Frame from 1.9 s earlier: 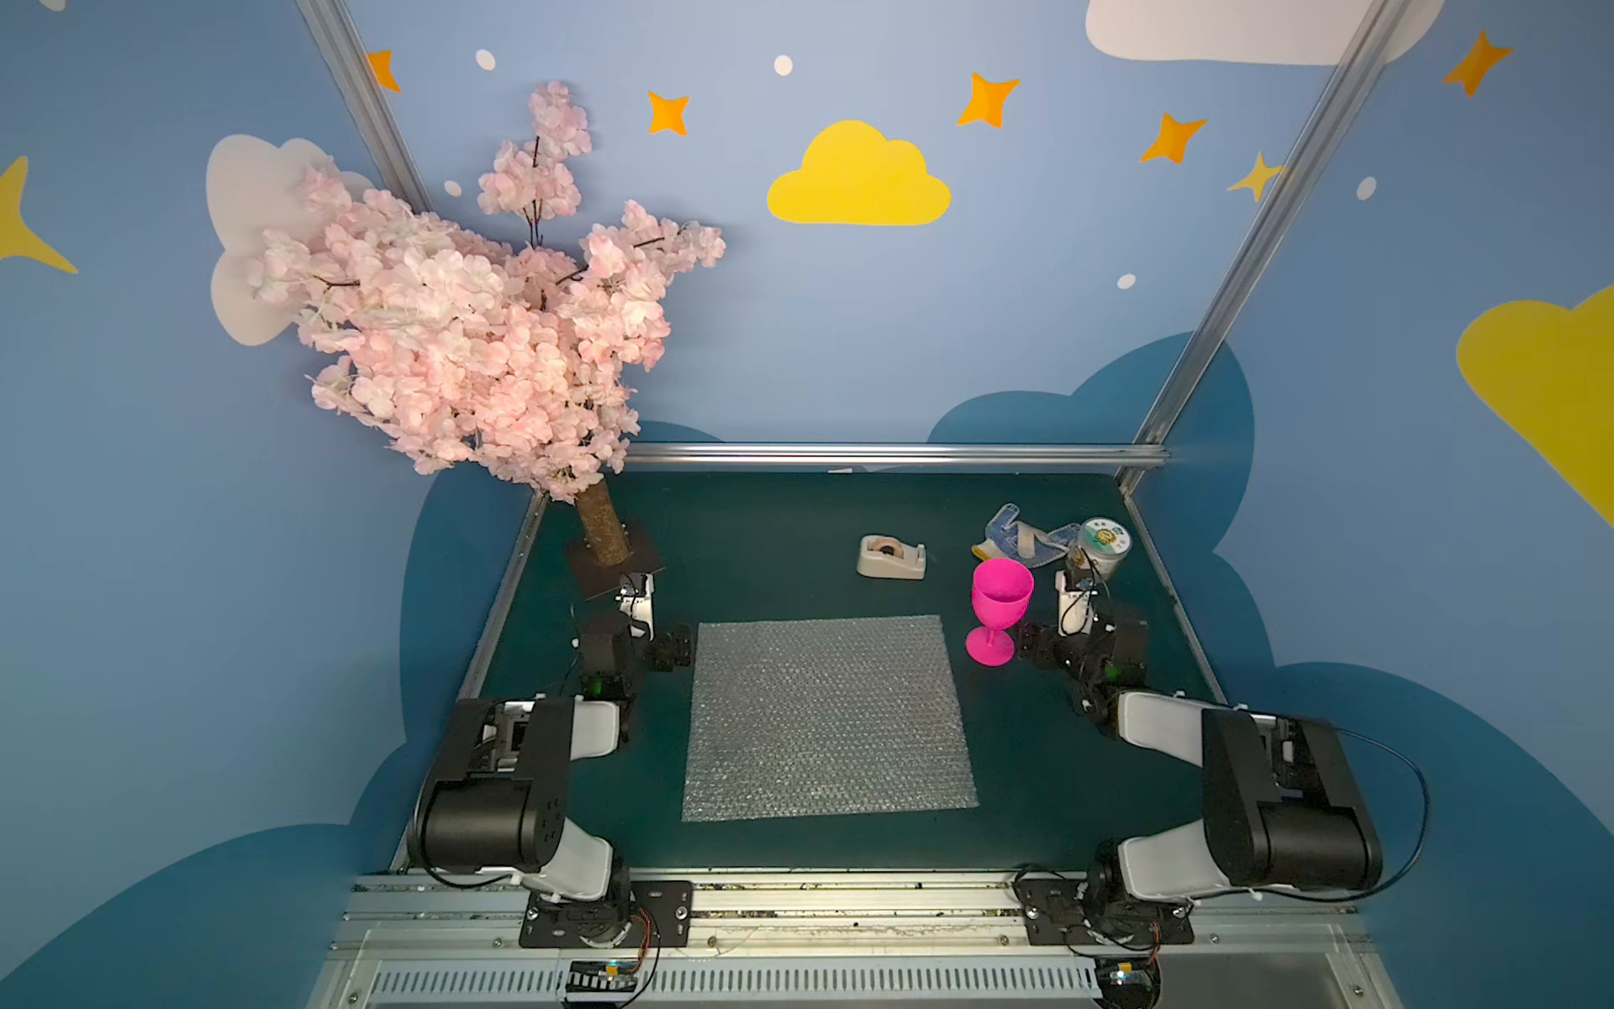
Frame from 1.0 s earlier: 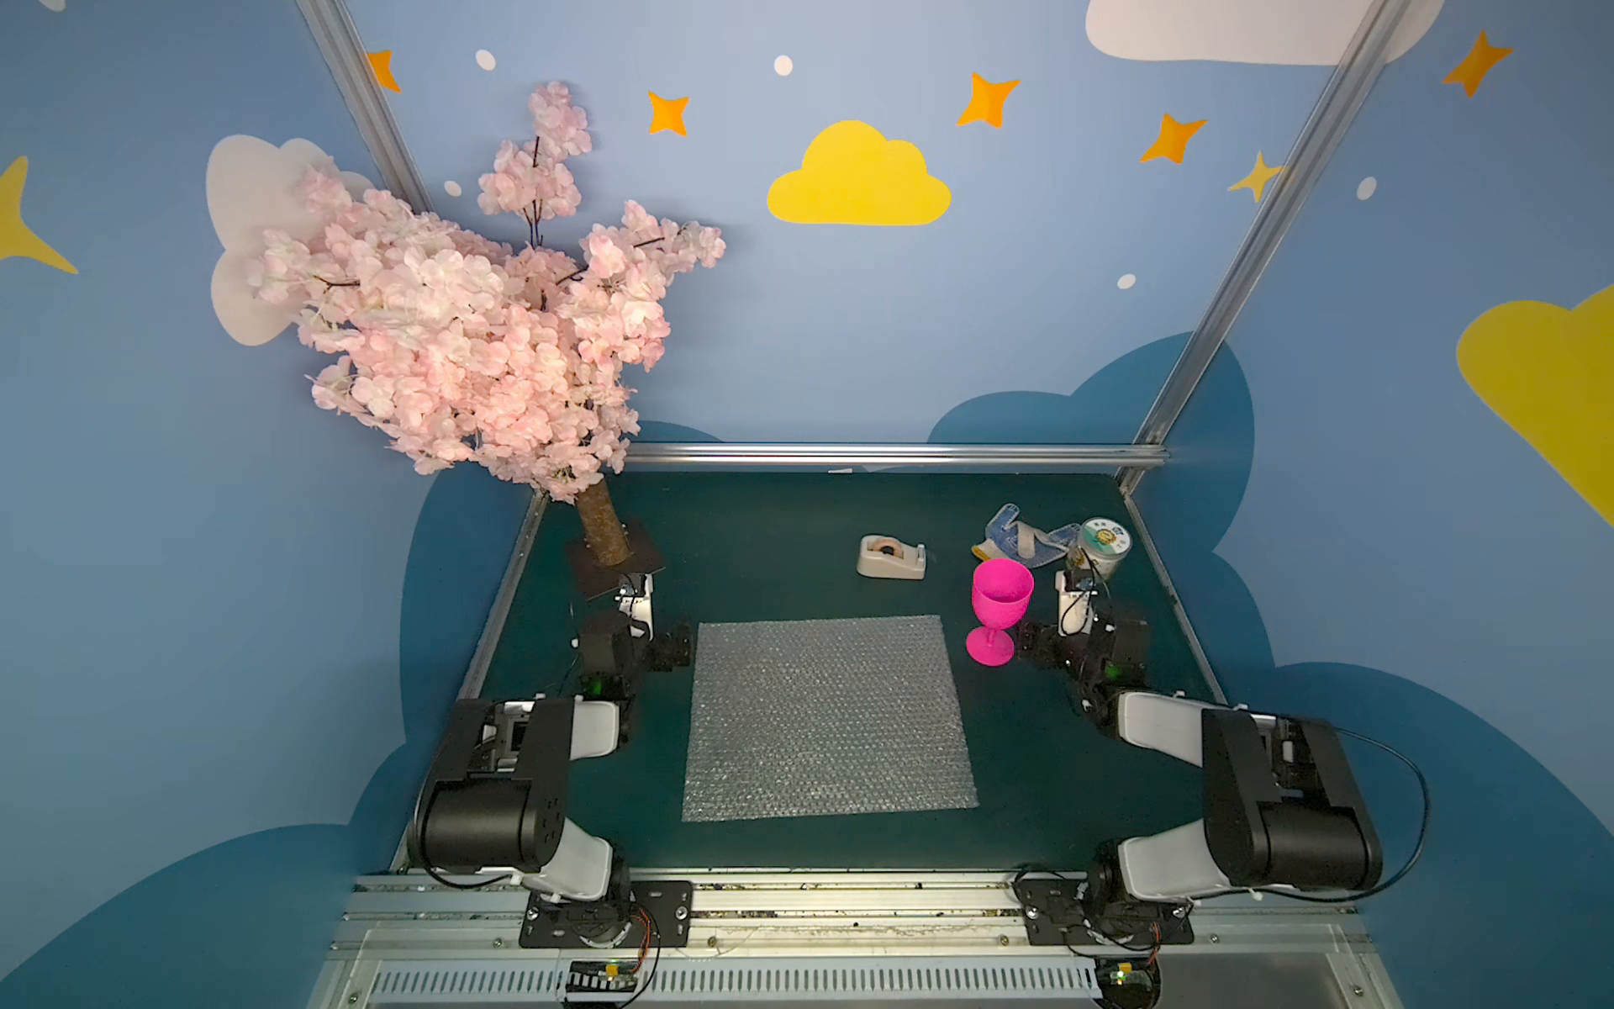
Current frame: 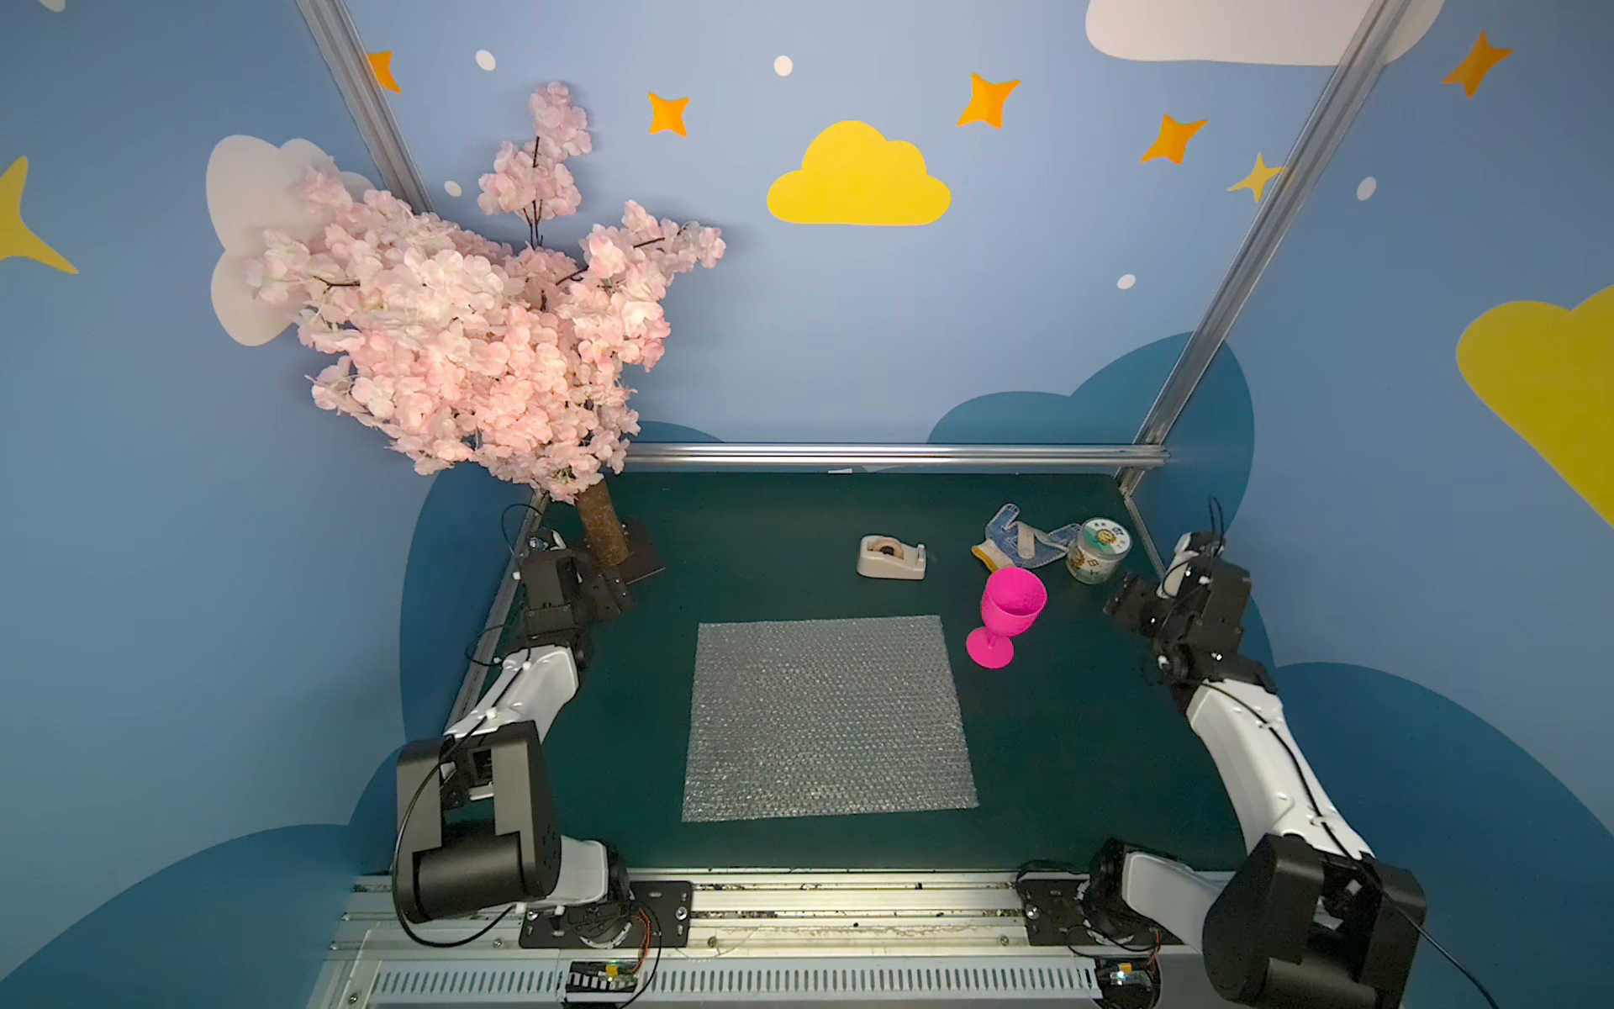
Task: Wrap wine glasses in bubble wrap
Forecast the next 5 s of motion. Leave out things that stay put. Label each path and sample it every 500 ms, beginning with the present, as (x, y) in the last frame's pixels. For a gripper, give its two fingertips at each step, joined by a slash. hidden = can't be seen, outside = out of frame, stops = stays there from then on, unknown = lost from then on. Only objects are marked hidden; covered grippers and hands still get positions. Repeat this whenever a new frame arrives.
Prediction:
pink plastic wine glass: (1006, 613) (1006, 613) (1006, 613) (997, 617) (928, 647) (863, 697) (830, 714) (827, 704) stops
robot's left gripper: (557, 597)/(612, 574) (613, 653)/(668, 629) (664, 665)/(722, 655) (722, 652)/(776, 660) (806, 663)/(845, 684) (748, 664)/(791, 674) (731, 676)/(776, 680) (775, 711)/(816, 718) (709, 703)/(757, 690) (650, 737)/(702, 718) (650, 732)/(702, 714)
robot's right gripper: (1118, 577)/(1165, 597) (1049, 581)/(1078, 592) (1029, 595)/(1052, 601) (1040, 600)/(1042, 600) (984, 590)/(986, 589) (867, 687)/(869, 686) (835, 676)/(854, 669) (868, 582)/(894, 581) (848, 706)/(870, 709) (819, 730)/(839, 732) (808, 739)/(817, 740)

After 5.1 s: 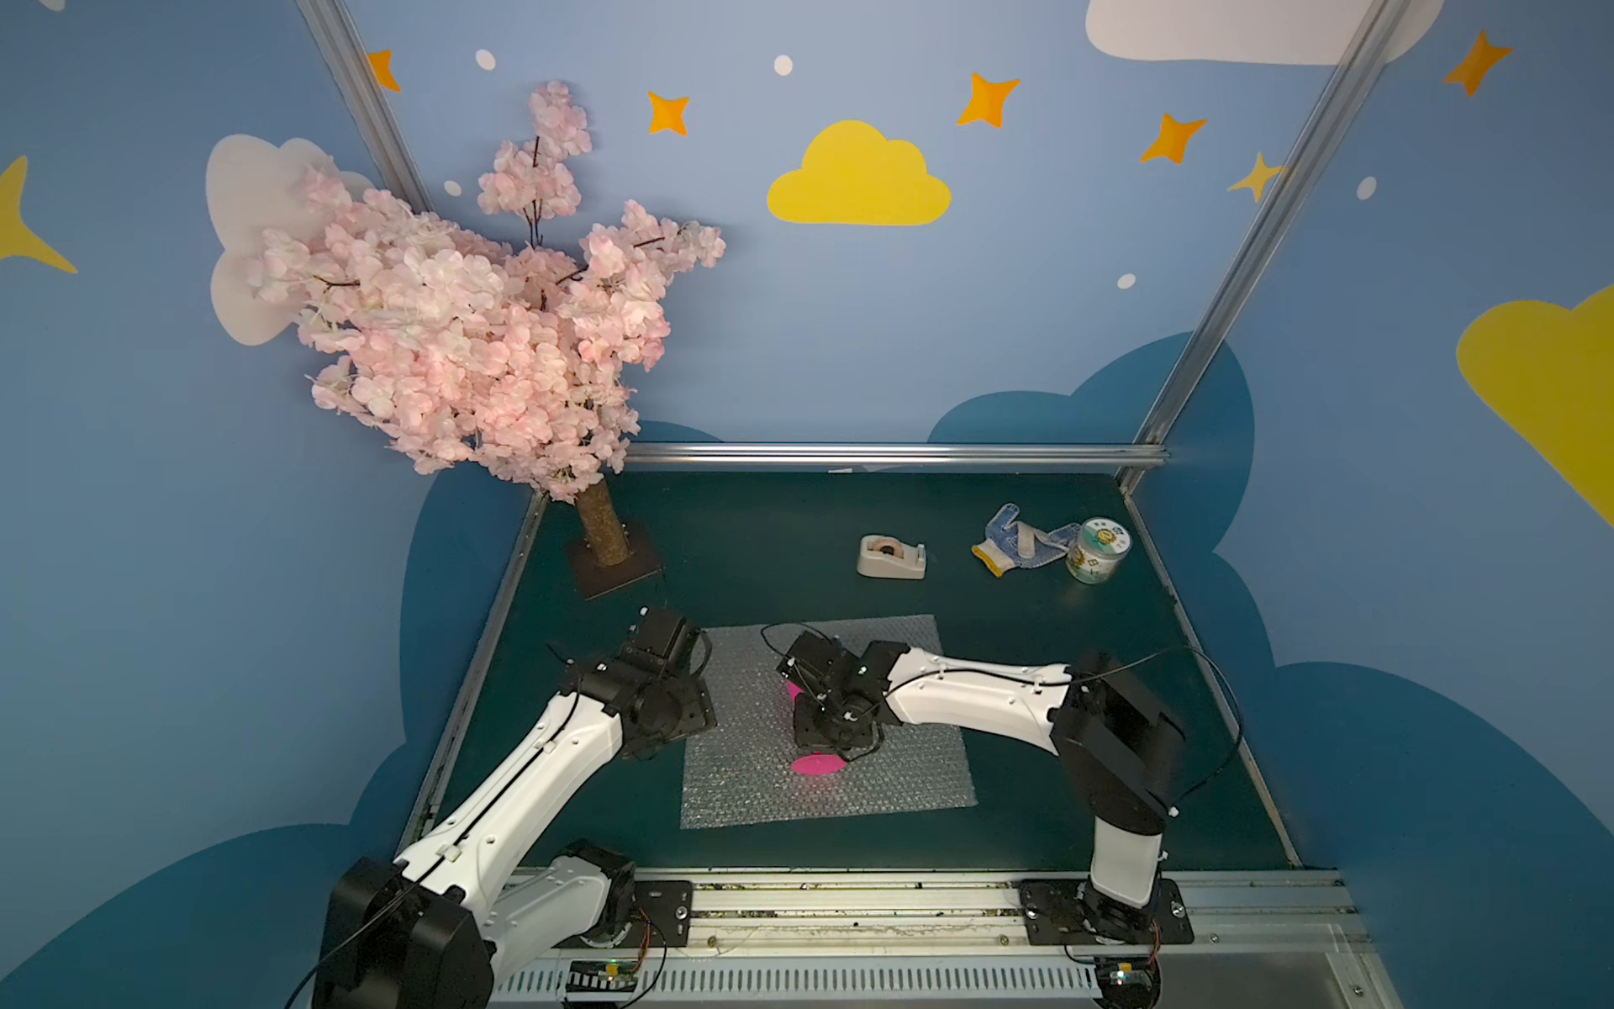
pink plastic wine glass: (812, 704) (804, 716) (790, 741) (794, 733) (798, 726) (801, 726) (804, 726) (799, 726) (802, 726) (815, 726) (827, 726)
bubble wrap sheet: (825, 721) (825, 724) (825, 723) (827, 718) (827, 714) (827, 714) (827, 714) (825, 714) (840, 714) (860, 711) (870, 706)
robot's left gripper: (651, 731)/(702, 713) (659, 737)/(709, 722) (667, 761)/(708, 747) (673, 759)/(710, 745) (683, 757)/(715, 746) (689, 754)/(717, 744) (682, 733)/(705, 726) (696, 733)/(701, 731) (734, 704)/(735, 704) (806, 693)/(806, 693) (828, 694)/(828, 694)
robot's right gripper: (809, 740)/(815, 740) (805, 757)/(811, 757) (789, 782)/(794, 782) (791, 771)/(797, 771) (793, 763)/(803, 764) (782, 743)/(808, 743) (824, 721)/(853, 721) (851, 715)/(878, 716) (818, 722)/(842, 721) (830, 715)/(851, 716) (816, 721)/(836, 724)

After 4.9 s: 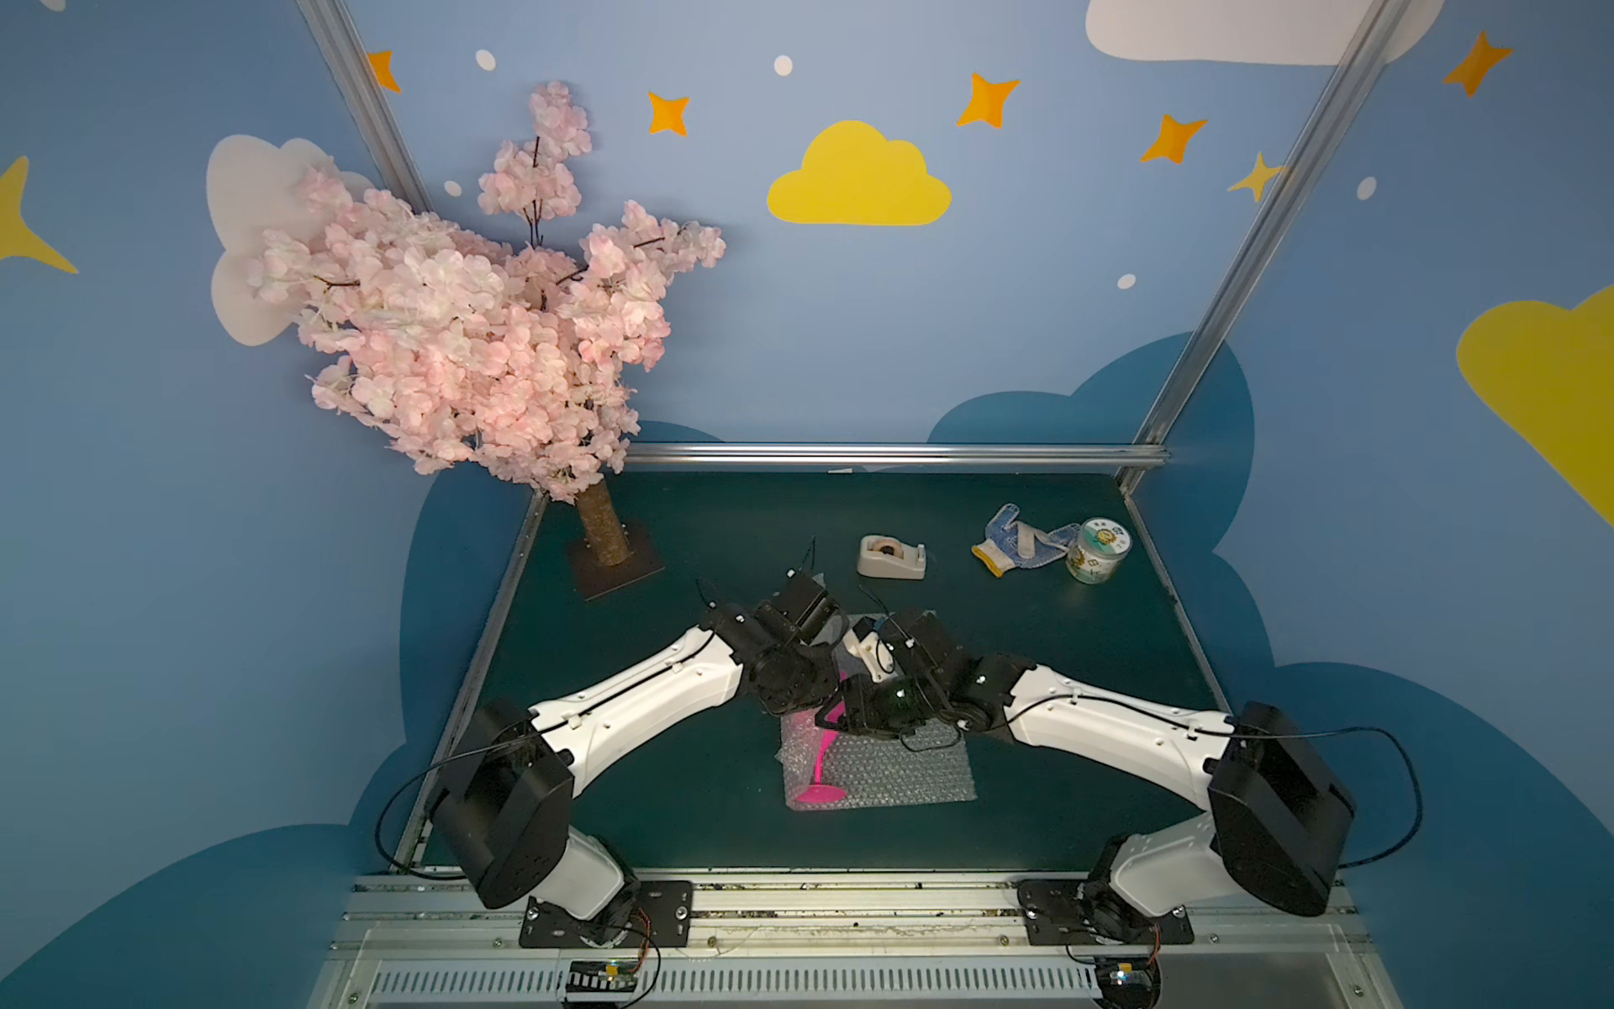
robot's left gripper: (826, 695)/(827, 695) (829, 695)/(829, 695) (814, 700)/(835, 692) (767, 692)/(814, 681) (794, 689)/(850, 687) stops
robot's right gripper: (816, 720)/(836, 724) (815, 724)/(826, 727) (819, 724)/(819, 724) (832, 718)/(832, 718) (857, 722)/(857, 722) (887, 729)/(898, 732) (904, 719)/(912, 721) (850, 740)/(852, 740) (876, 710)/(885, 715) (938, 703)/(958, 712) (903, 693)/(918, 701)

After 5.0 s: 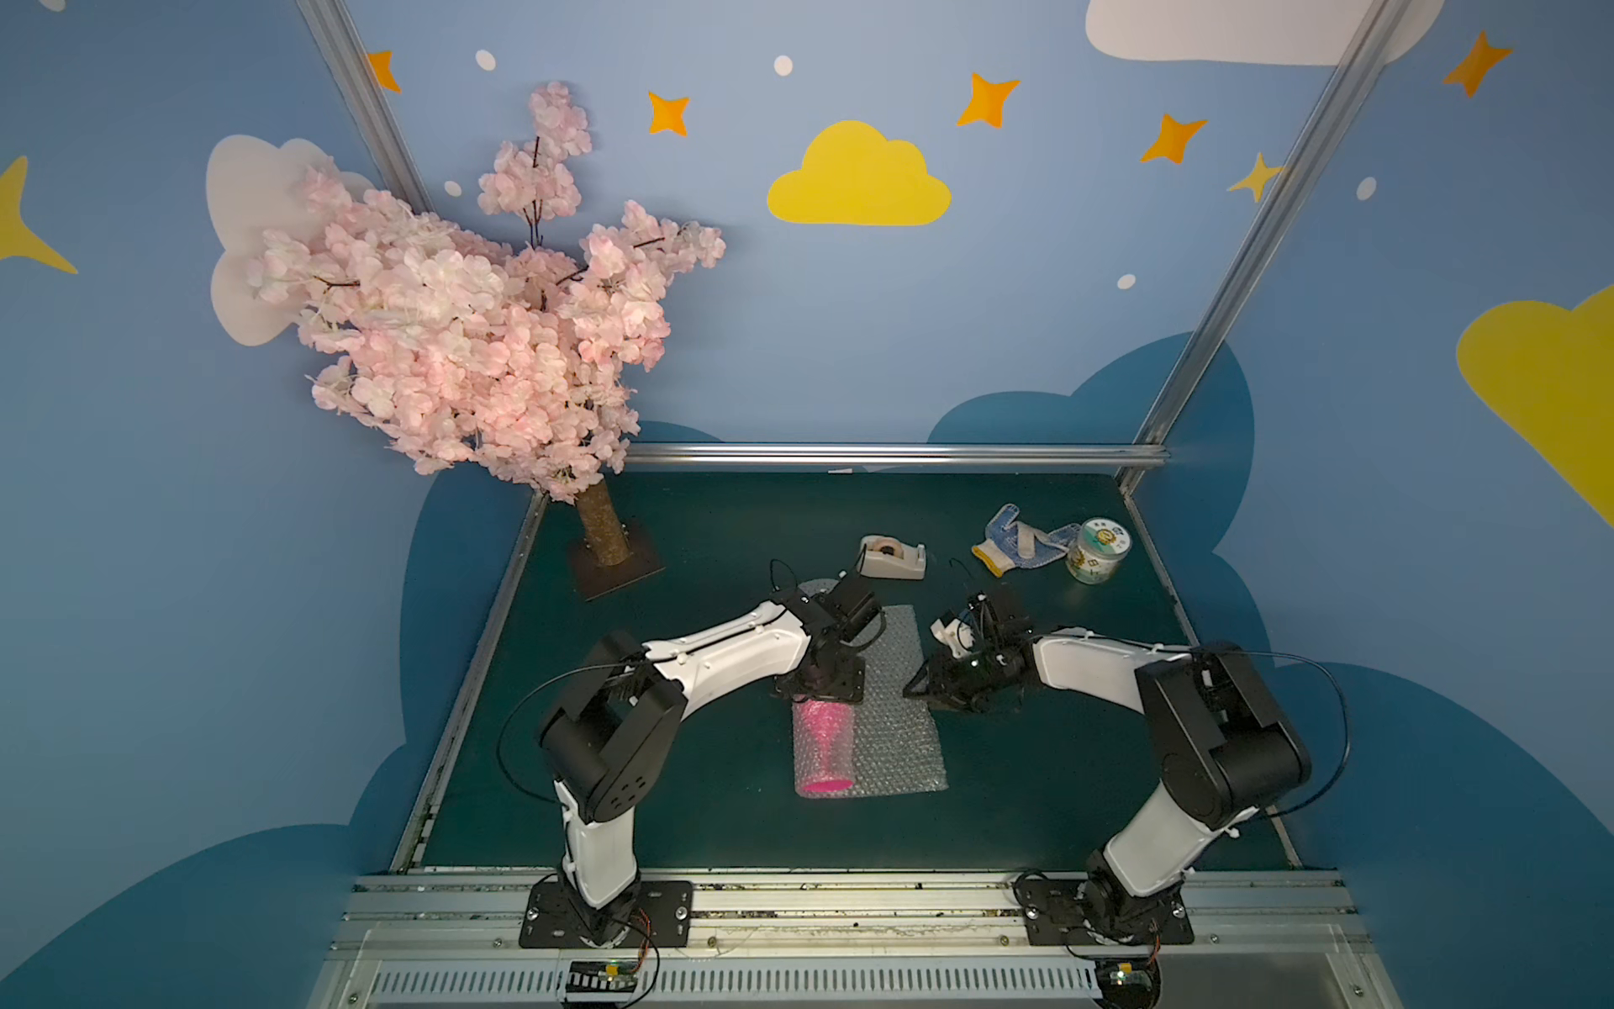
bubble wrap sheet: (865, 696) (855, 691) (838, 691) stops
robot's left gripper: (796, 687)/(847, 691) (797, 687)/(847, 690) (796, 689)/(845, 687) (788, 693)/(839, 683) (786, 696)/(839, 685) (782, 687)/(836, 673) (747, 697)/(802, 687) (779, 682)/(828, 680) (795, 676)/(836, 679) stops
robot's right gripper: (905, 694)/(920, 701) (893, 690)/(893, 690) (855, 696)/(855, 696) (844, 693)/(844, 693) (845, 694)/(845, 694) (845, 699)/(845, 699) (846, 700)/(846, 700) (849, 700)/(849, 700) (876, 686)/(876, 686) (861, 687)/(861, 687) (841, 691)/(847, 693)

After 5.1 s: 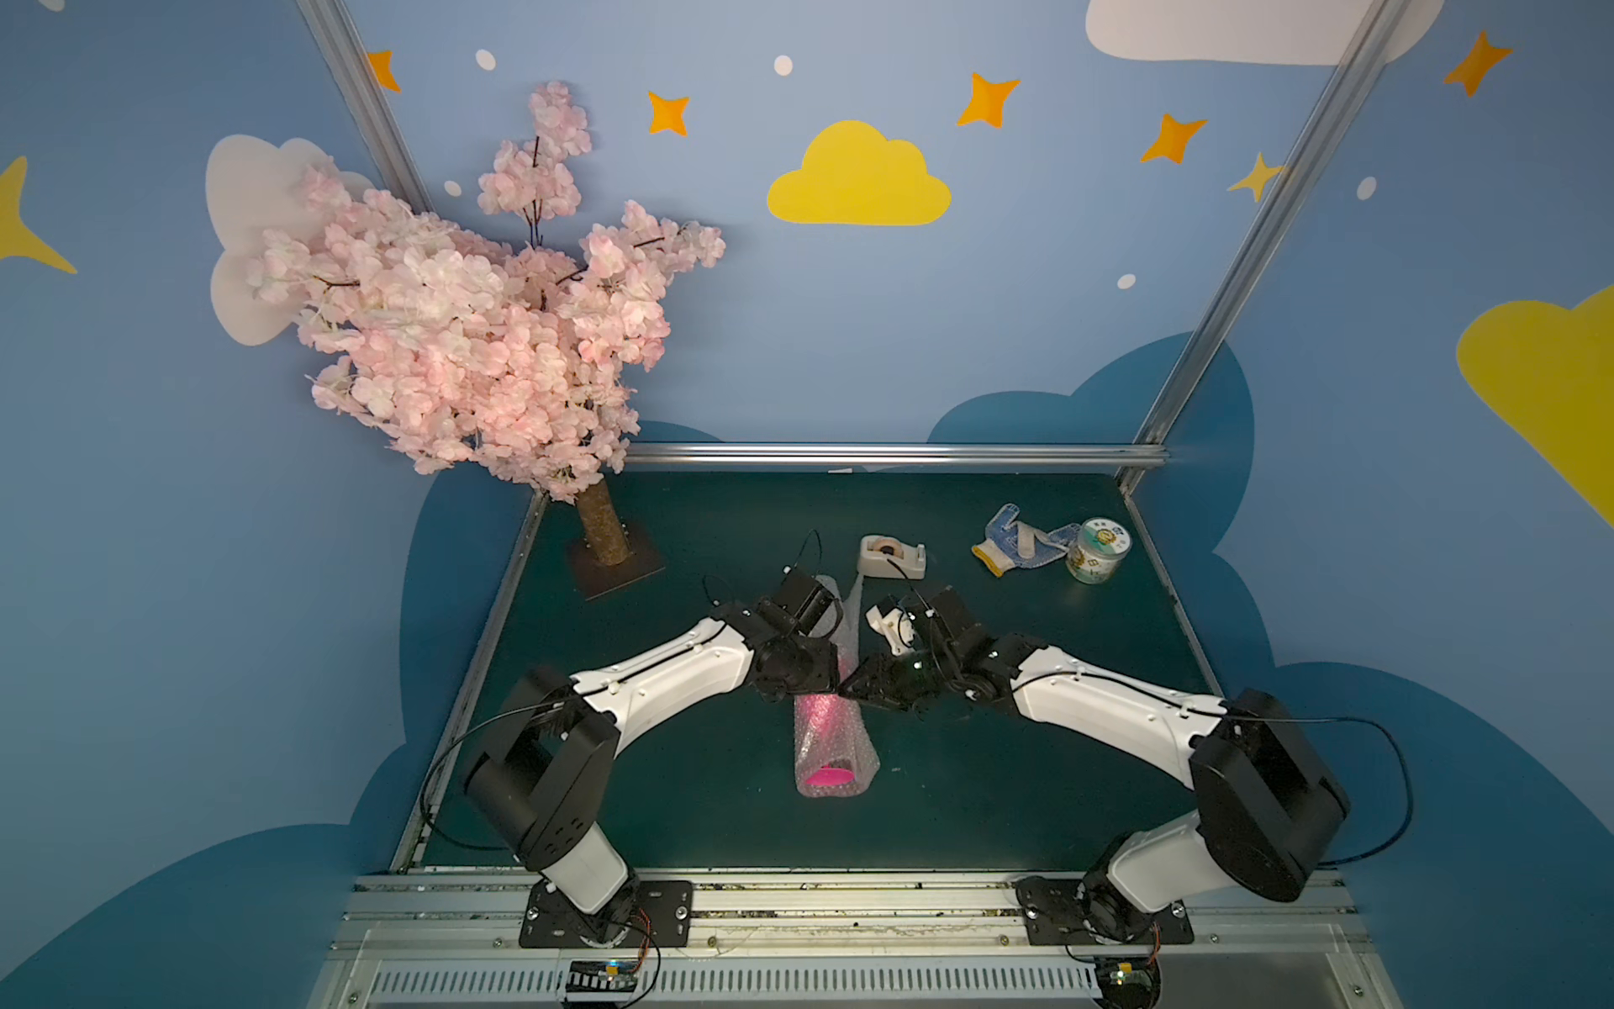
robot's right gripper: (839, 691)/(847, 694) (843, 683)/(846, 685) (842, 685)/(856, 690) (876, 705)/(884, 710) (837, 718)/(841, 721) (833, 718)/(835, 719) (872, 703)/(879, 707) (916, 701)/(931, 711) (892, 690)/(904, 702) (877, 698)/(883, 704) (866, 687)/(866, 687)

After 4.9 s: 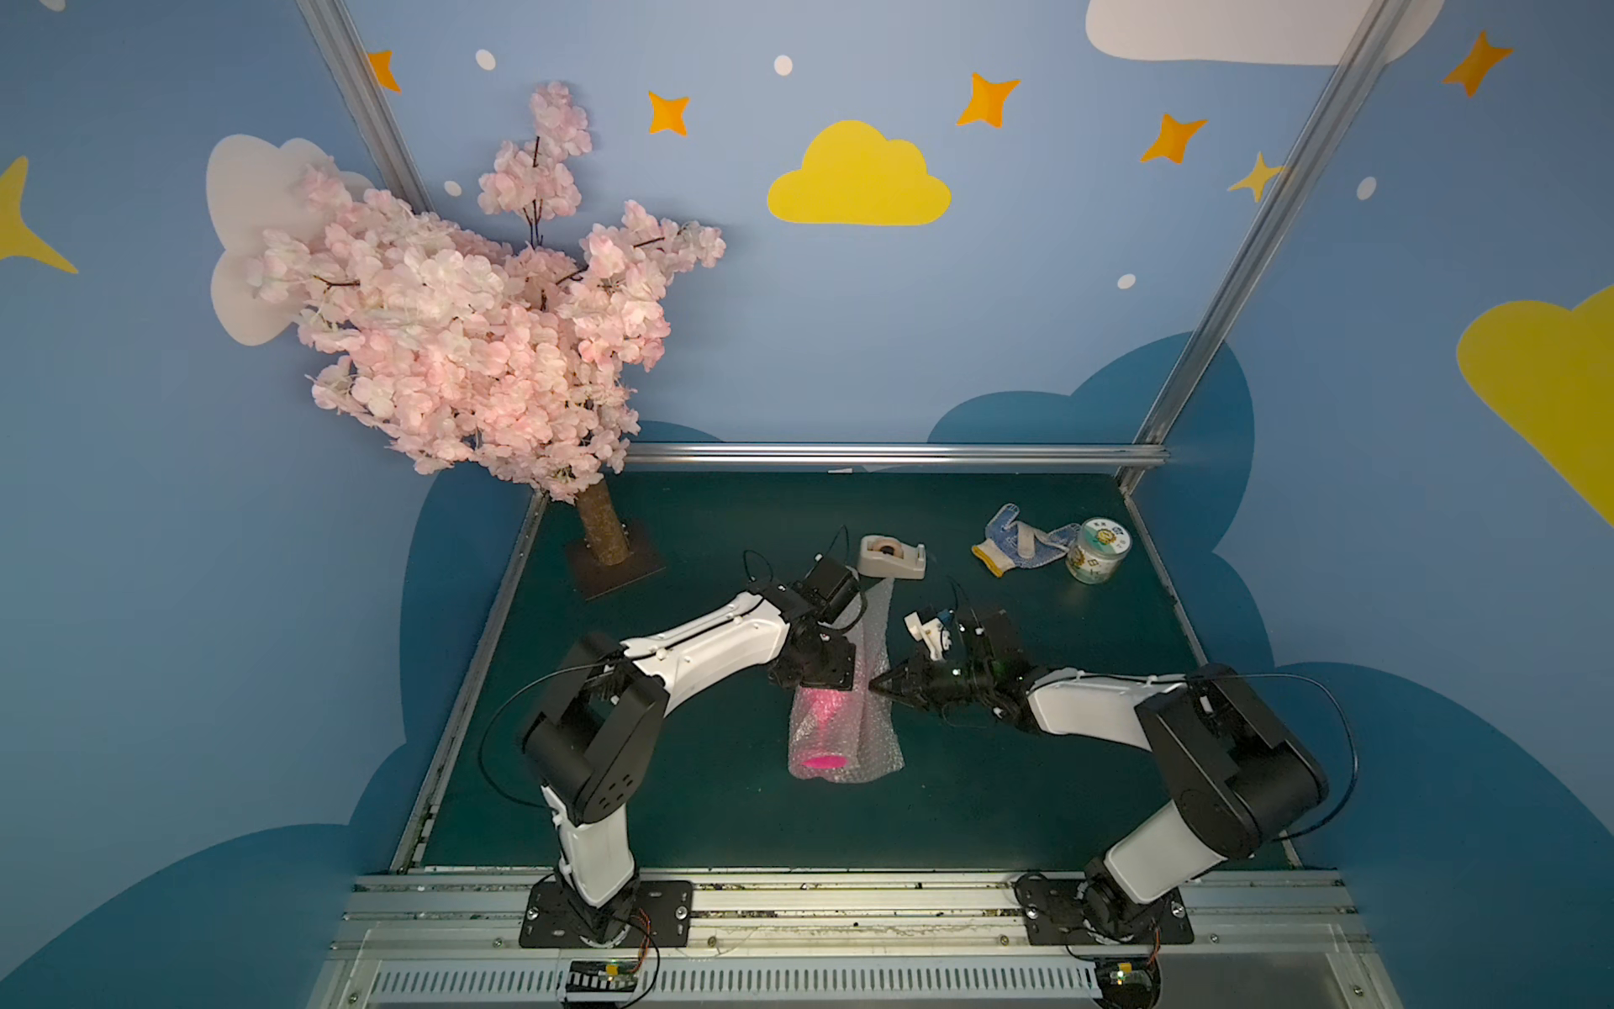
bubble wrap sheet: (842, 684) (829, 677) (817, 682) (808, 686) (807, 686) (807, 686) (809, 684) (814, 680) stops
robot's right gripper: (870, 686)/(870, 686) (847, 674)/(849, 676) (828, 678)/(831, 679) (826, 698)/(827, 698) (823, 696)/(824, 696) (817, 696)/(821, 698) (819, 700)/(826, 702) (853, 691)/(857, 693) (827, 724)/(829, 724) (817, 730)/(819, 732) (874, 688)/(883, 695)

